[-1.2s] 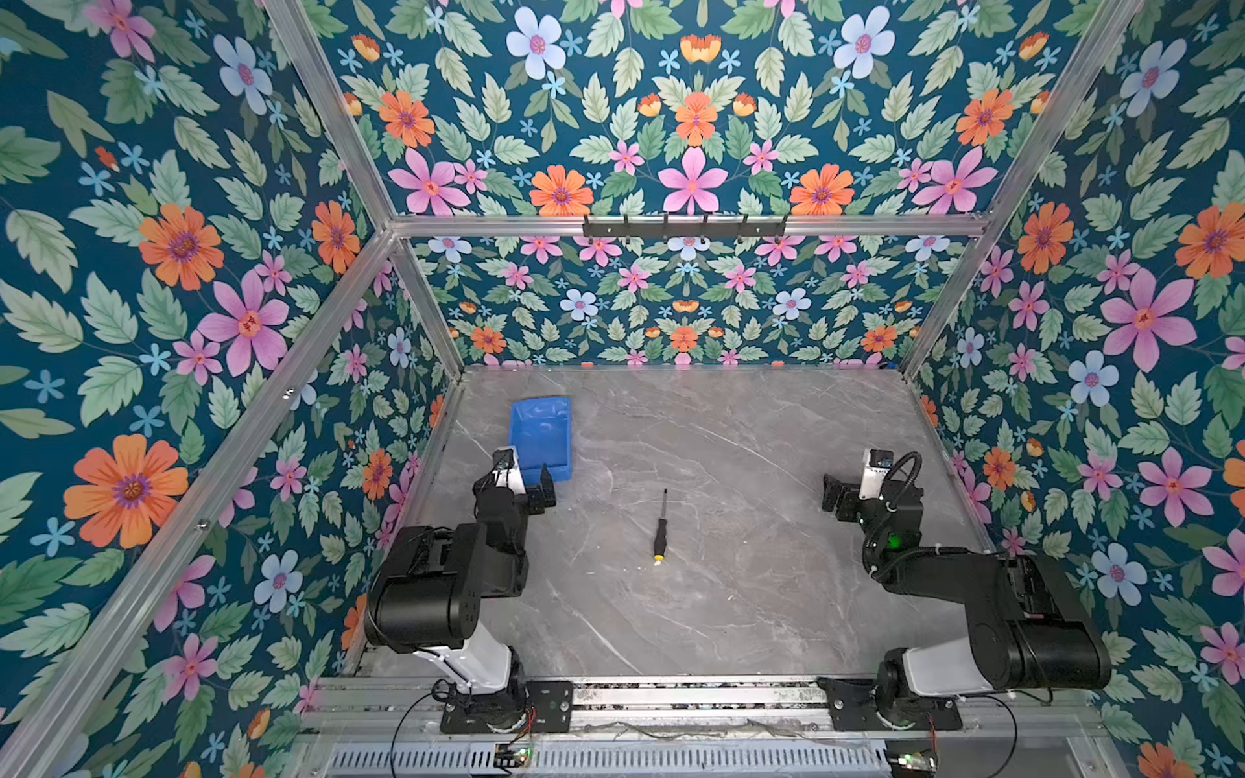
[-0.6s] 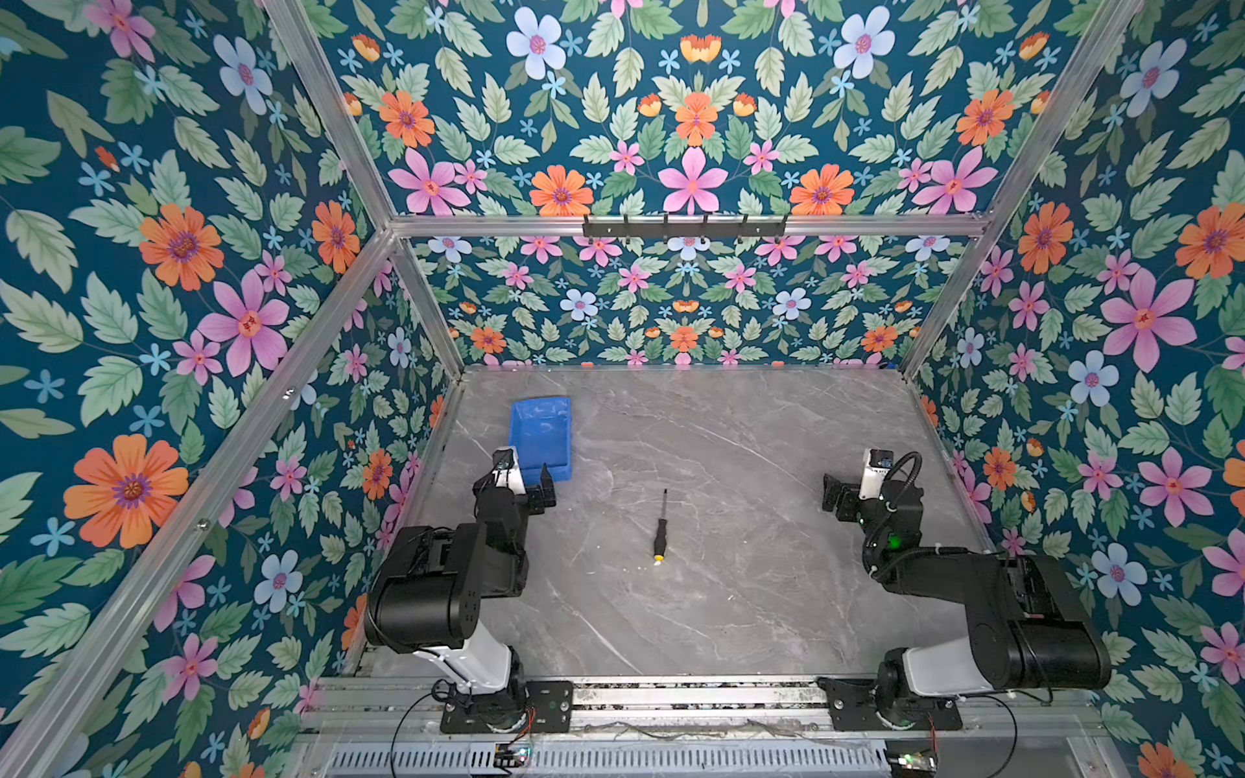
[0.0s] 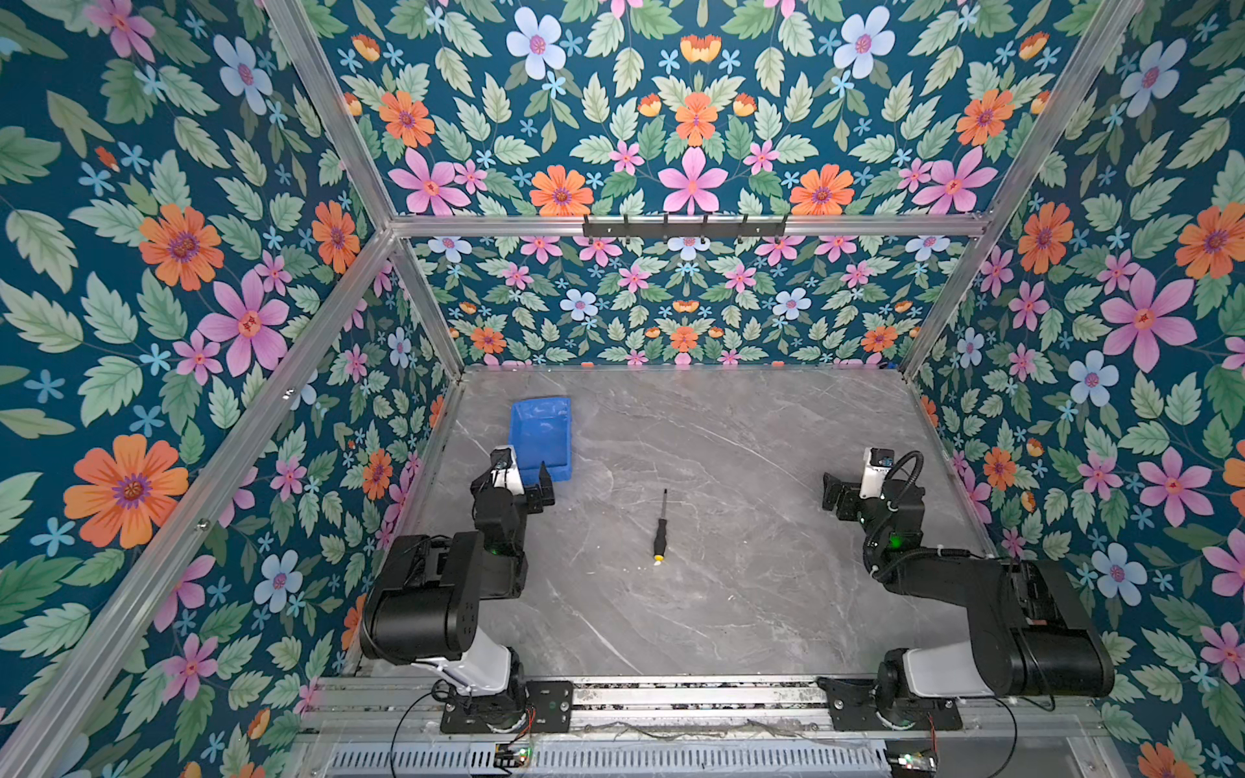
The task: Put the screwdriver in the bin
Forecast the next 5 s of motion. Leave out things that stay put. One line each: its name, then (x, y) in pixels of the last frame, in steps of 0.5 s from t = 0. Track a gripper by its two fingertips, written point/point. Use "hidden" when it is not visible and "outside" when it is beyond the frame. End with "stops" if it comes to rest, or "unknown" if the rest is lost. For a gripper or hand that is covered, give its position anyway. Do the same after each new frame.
black and yellow screwdriver: (661, 531) (661, 531) (661, 531) (661, 531) (661, 531) (659, 531) (656, 532) (655, 519) (638, 481) (589, 454) (548, 441)
left gripper: (545, 463)/(492, 467) (548, 445)/(495, 448) (586, 454)/(533, 457) (635, 488)/(589, 483) (668, 516)/(627, 510) (674, 534)/(643, 532) (663, 537)/(648, 537) (663, 525)/(647, 525) (646, 486)/(631, 487) (599, 458)/(584, 460) (559, 444)/(544, 449)
right gripper: (825, 473)/(873, 475) (828, 461)/(878, 462) (811, 474)/(859, 471) (772, 515)/(814, 501) (746, 546)/(786, 529) (735, 560)/(776, 541) (737, 560)/(777, 541) (735, 555)/(775, 537) (717, 539)/(757, 522) (681, 519)/(722, 503) (652, 497)/(693, 483)

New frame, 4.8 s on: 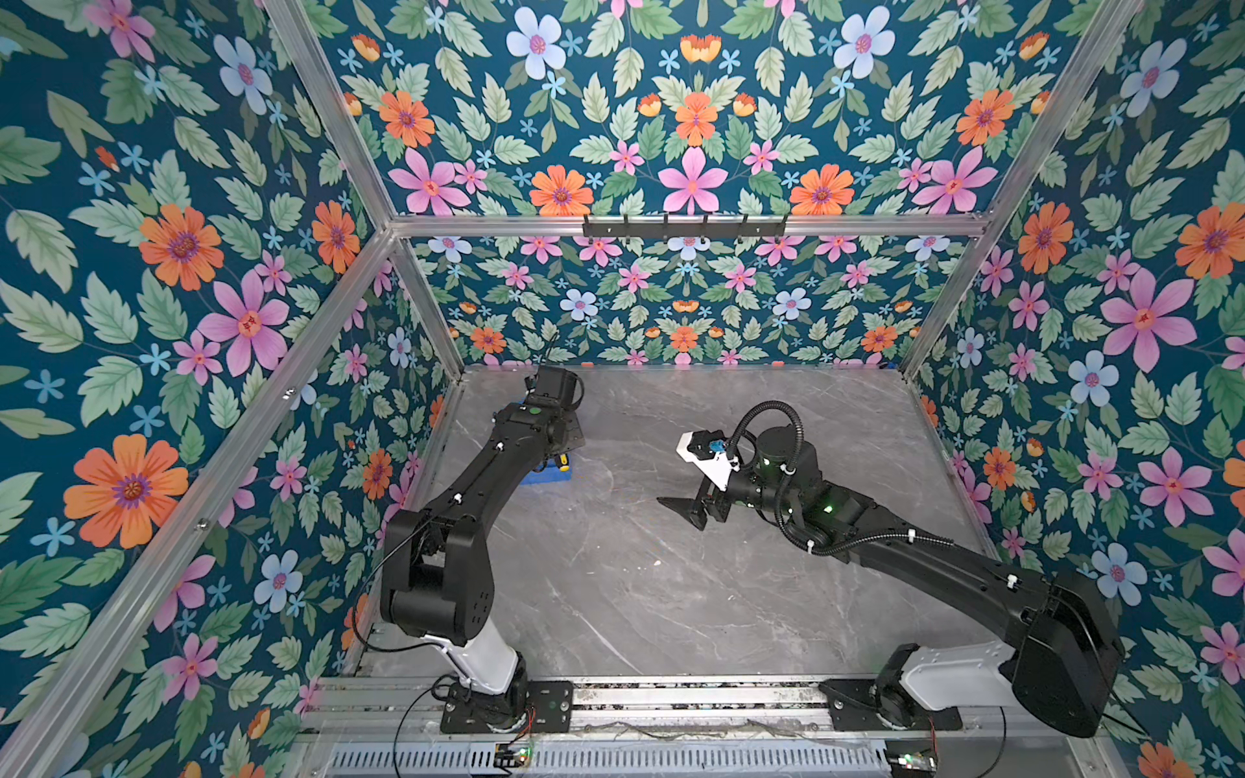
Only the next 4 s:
left gripper: (564, 447)/(549, 451) (554, 439)/(537, 446) (564, 438)/(529, 451) (558, 415)/(521, 425) (555, 406)/(509, 415) (557, 431)/(505, 435) (559, 469)/(506, 471) (550, 470)/(498, 472) (542, 468)/(491, 470)
right gripper: (656, 500)/(696, 486) (647, 492)/(688, 478) (644, 492)/(685, 478) (649, 494)/(690, 480) (678, 490)/(722, 477) (748, 475)/(794, 467) (819, 484)/(867, 484) (827, 483)/(876, 484) (829, 475)/(876, 477)

